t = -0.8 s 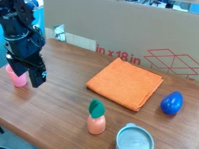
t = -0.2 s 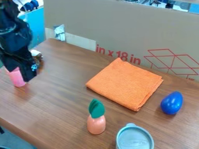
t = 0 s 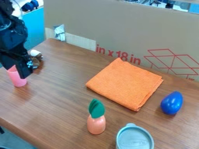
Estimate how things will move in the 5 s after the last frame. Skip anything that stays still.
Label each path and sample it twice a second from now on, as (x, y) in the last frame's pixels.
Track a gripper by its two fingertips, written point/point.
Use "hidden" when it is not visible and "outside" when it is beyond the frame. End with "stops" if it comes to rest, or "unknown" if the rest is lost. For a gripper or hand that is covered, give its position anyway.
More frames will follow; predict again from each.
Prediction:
pink plastic cup: (17, 75) (17, 75) (17, 75) (17, 75) (17, 75) (16, 76) (16, 77) (22, 69) (38, 91) (45, 106) (51, 117)
robot gripper: (24, 78)/(8, 69) (18, 74)/(3, 66) (16, 72)/(2, 64) (23, 72)/(9, 66) (27, 75)/(13, 69) (24, 79)/(17, 76) (21, 81)/(19, 79) (25, 73)/(24, 71) (40, 97)/(39, 94) (45, 114)/(45, 111) (50, 126)/(50, 122)

